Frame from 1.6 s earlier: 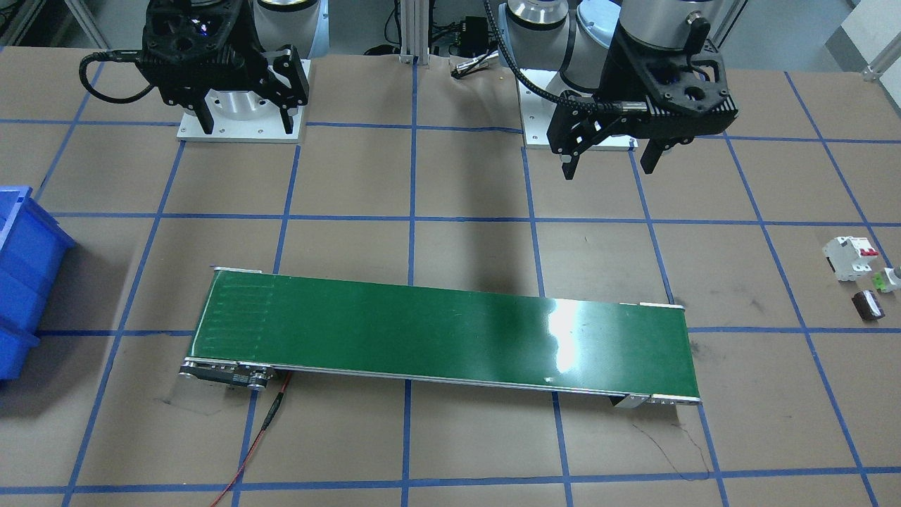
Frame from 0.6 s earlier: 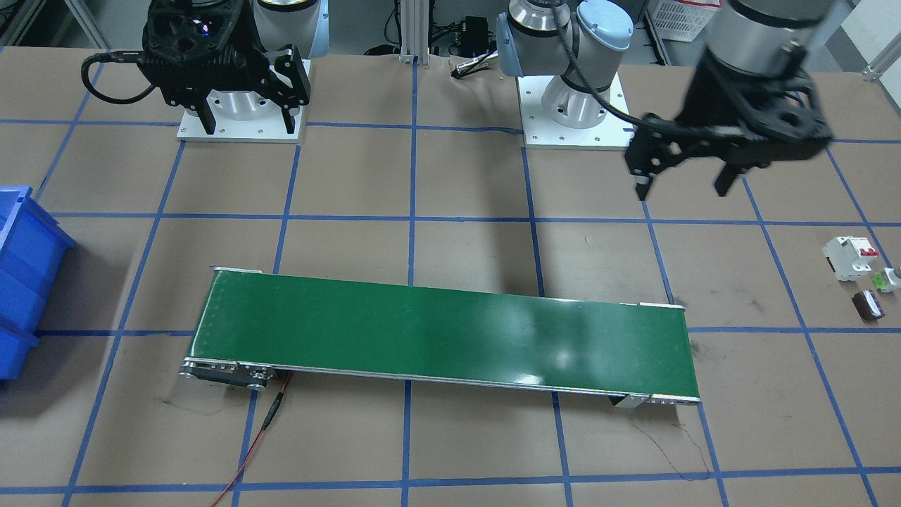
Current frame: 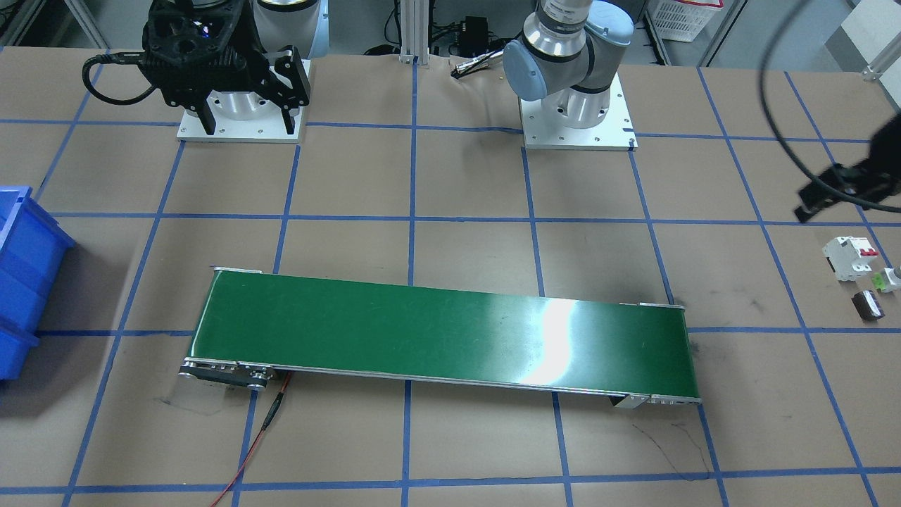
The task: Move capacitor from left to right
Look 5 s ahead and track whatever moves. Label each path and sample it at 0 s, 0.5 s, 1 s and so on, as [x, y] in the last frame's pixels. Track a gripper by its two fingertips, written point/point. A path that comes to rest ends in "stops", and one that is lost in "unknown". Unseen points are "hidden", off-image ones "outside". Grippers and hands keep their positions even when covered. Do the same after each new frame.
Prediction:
robot's left gripper: [854, 207]/[796, 218] outside/[876, 261] outside/[874, 273] [897, 281]/[855, 286] [893, 294]/[852, 299] [882, 305]/[850, 308] [871, 307]/[854, 309] [870, 307]/[856, 308] [891, 302]/[875, 304] [874, 317]/[856, 318] [798, 351]/[776, 349]

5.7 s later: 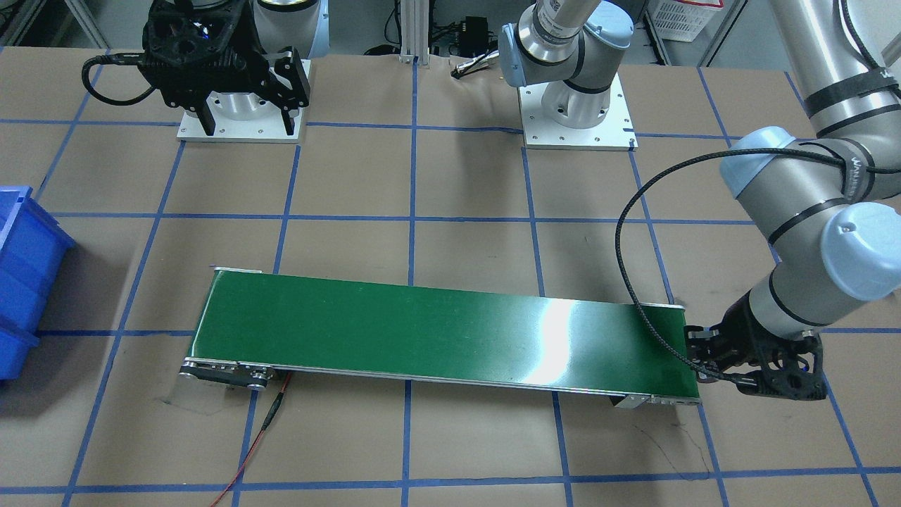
dark cylindrical capacitor: hidden hidden [657, 348] [640, 346] [618, 343] [594, 341] [568, 340] [541, 337] [514, 335] [487, 333] [460, 330]
robot's left gripper: [714, 365]/[693, 363] [680, 355]/[660, 353] [662, 348]/[643, 347] [657, 346]/[637, 345] [660, 342]/[624, 341] [641, 274]/[581, 274] [651, 184]/[585, 183] [646, 175]/[578, 172] stops
robot's right gripper: [292, 136]/[220, 136] [292, 136]/[220, 137] [290, 137]/[218, 137] [291, 137]/[219, 137] [292, 136]/[219, 137] [293, 139]/[221, 141] [300, 185]/[232, 186] [310, 235]/[246, 237] [331, 262]/[273, 267] [333, 281]/[281, 289] [318, 303]/[268, 308]

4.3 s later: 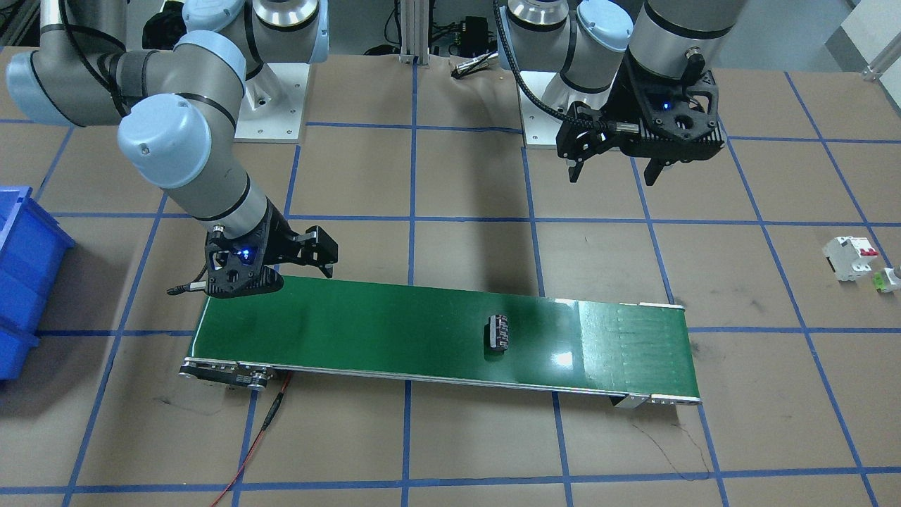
dark cylindrical capacitor: [497, 334] [470, 331] [443, 328] [417, 327] [391, 325] [366, 324] [342, 323] [317, 321] [260, 324] [95, 305] hidden
robot's right gripper: [332, 273]/[278, 281] [320, 295]/[270, 301] [318, 306]/[269, 311] [320, 308]/[273, 312] [335, 312]/[286, 317] [356, 314]/[306, 317] [367, 312]/[323, 315] [338, 305]/[317, 307] [292, 308]/[270, 309] [131, 294]/[105, 298] outside

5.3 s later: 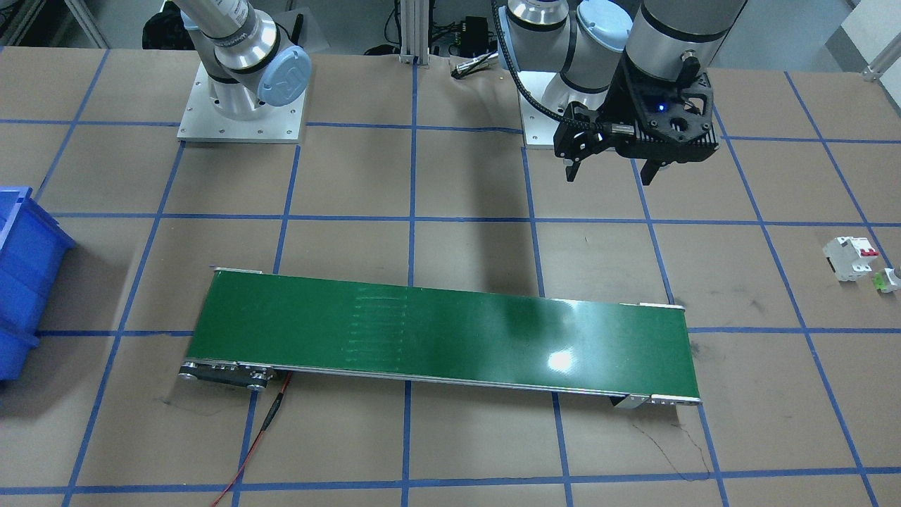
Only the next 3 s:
robot's right gripper: outside outside outside [150, 178]/[73, 203] [242, 162]/[167, 178] stops

